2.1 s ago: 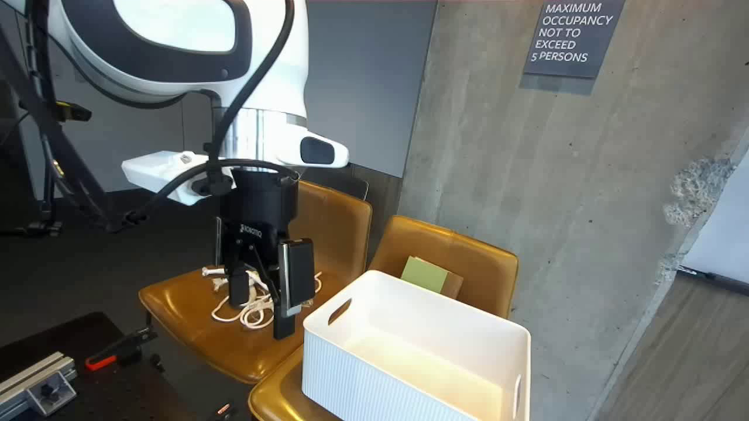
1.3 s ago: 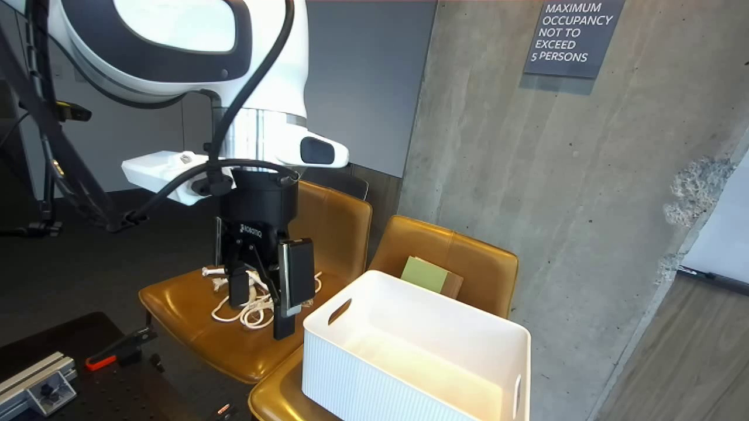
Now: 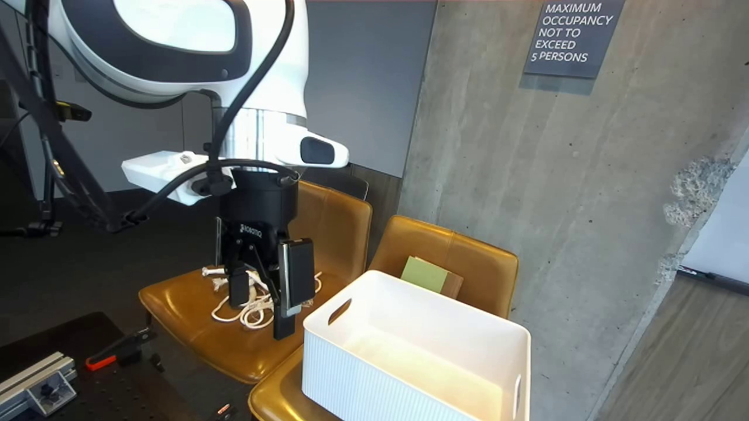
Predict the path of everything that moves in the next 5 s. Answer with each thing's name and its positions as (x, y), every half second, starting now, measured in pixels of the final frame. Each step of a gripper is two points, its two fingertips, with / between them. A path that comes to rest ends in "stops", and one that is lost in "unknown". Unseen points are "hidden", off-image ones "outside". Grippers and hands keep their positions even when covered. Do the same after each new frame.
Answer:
short thick knotted white rope: (254, 282) (254, 282) (254, 282) (254, 282) (254, 282) (254, 282) (254, 282) (255, 283) (256, 282) (252, 270) (256, 225)
gripper: (284, 334)/(242, 305) (272, 313)/(230, 293) (221, 246)/(182, 244) (225, 193)/(185, 201) (228, 241)/(189, 247) (235, 240)/(200, 248) (260, 268)/(228, 275) (263, 289)/(234, 295) (265, 295)/(254, 297) (255, 274)/(251, 274) (261, 217)/(257, 218)

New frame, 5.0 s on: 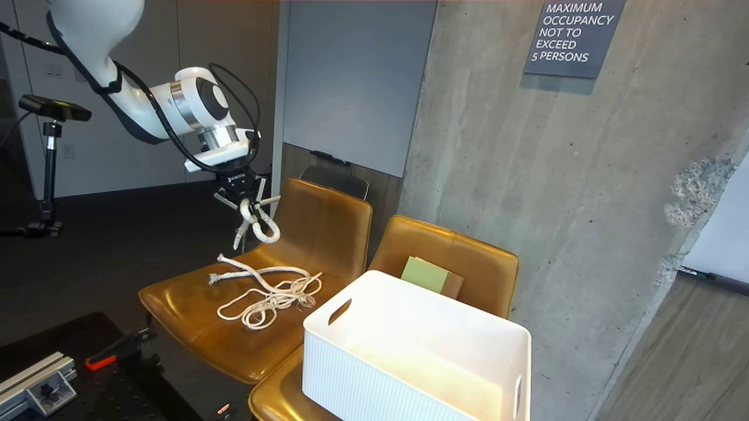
short thick knotted white rope: (256, 225) (310, 178) (381, 148) (429, 254) (435, 373) (444, 374) stops
gripper: (261, 217)/(257, 218) (296, 147)/(292, 149) (383, 125)/(377, 127) (456, 208)/(448, 210) (418, 212)/(386, 215) (330, 215)/(289, 222) (259, 216)/(221, 227) (271, 228)/(243, 240) (249, 261)/(226, 274) (244, 264)/(226, 279) (246, 256)/(231, 271)

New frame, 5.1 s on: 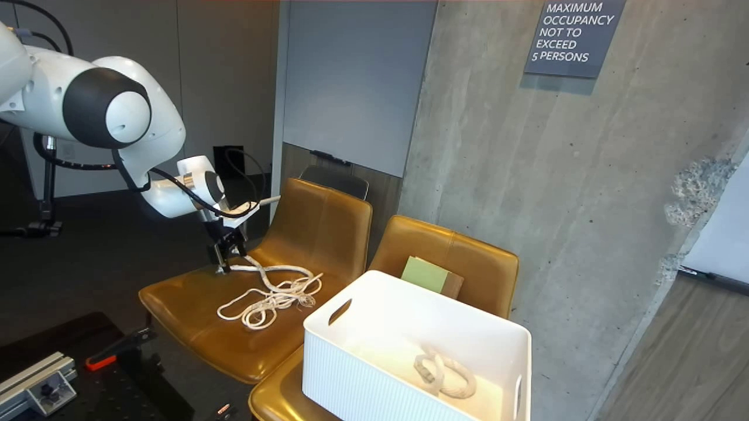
thick looped white rope: (269, 274) (269, 274) (270, 275) (276, 278) (283, 280) (288, 260) (295, 228) (333, 207) (402, 222) (466, 271) (445, 277)
gripper: (246, 254)/(231, 269) (256, 244)/(243, 258) (268, 257)/(255, 271) (272, 268)/(265, 275) (280, 278)/(278, 279) (278, 254)/(275, 256) (288, 210)/(285, 212) (330, 178)/(326, 180) (399, 184)/(393, 186) (486, 242)/(478, 243) (443, 231)/(437, 233)

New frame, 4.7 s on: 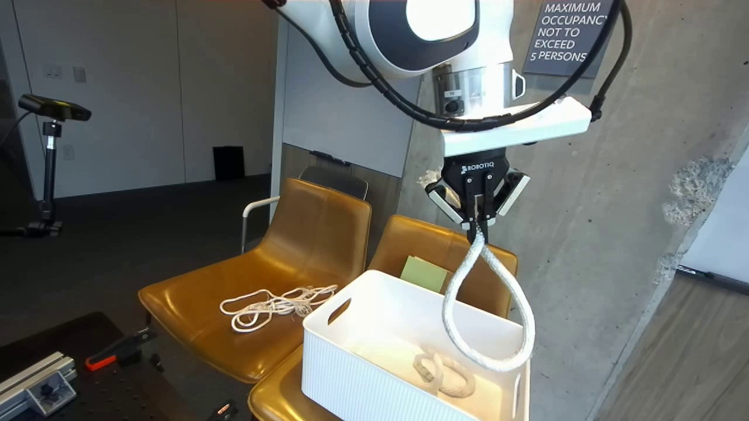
thick looped white rope: (482, 283) (413, 271) (380, 357) stops
long thin white rope: (281, 306) (281, 306) (281, 306) (281, 306) (281, 306) (281, 306) (281, 306) (280, 305) (280, 295) (286, 270) (305, 244)
gripper: (483, 242)/(475, 243) (423, 231)/(412, 233) (416, 241)/(378, 250) (316, 256)/(272, 270) (260, 270)/(218, 283) (260, 301)/(220, 310) (263, 326)/(226, 331) (256, 329)/(232, 332) (247, 291)/(245, 292) (262, 222)/(261, 223) (311, 131)/(309, 132)

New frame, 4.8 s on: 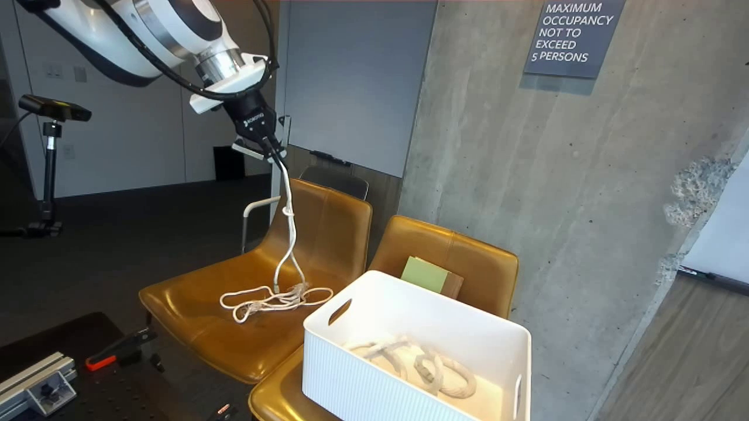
long thin white rope: (289, 255) (328, 227) (367, 200) (417, 187) (469, 221) (456, 293) (410, 341) (397, 350) (388, 353) stops
gripper: (288, 169)/(286, 170) (348, 72)/(346, 73) outside outside (569, 32)/(566, 33) (532, 161)/(529, 161) (515, 176)/(500, 178) (488, 184)/(448, 191) (408, 203)/(370, 217) (319, 248)/(282, 265) (306, 243)/(272, 260)

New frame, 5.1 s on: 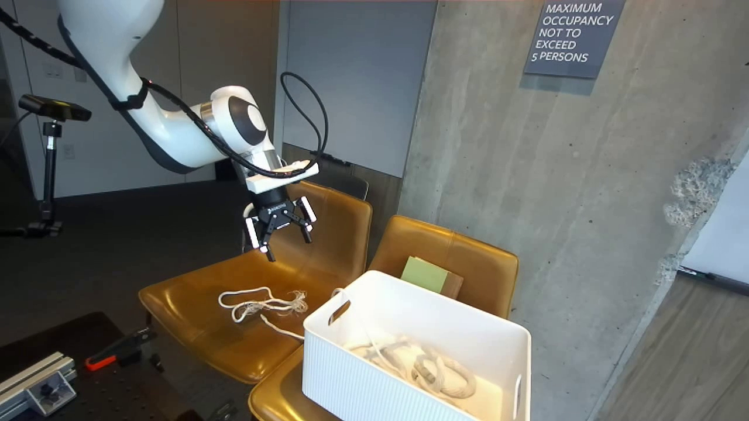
long thin white rope: (386, 354) (386, 354) (386, 354) (385, 347) (384, 336) (384, 323) (404, 289) (439, 265) (441, 309) (416, 327) (410, 359)
gripper: (309, 242)/(276, 259) (326, 270)/(296, 288) (333, 278)/(304, 297) (347, 283)/(326, 297) (340, 293)/(335, 296) (356, 237)/(355, 238) (404, 152)/(403, 153) (474, 93)/(472, 94) (482, 192)/(480, 193) (432, 230)/(430, 230) (412, 230)/(389, 235)

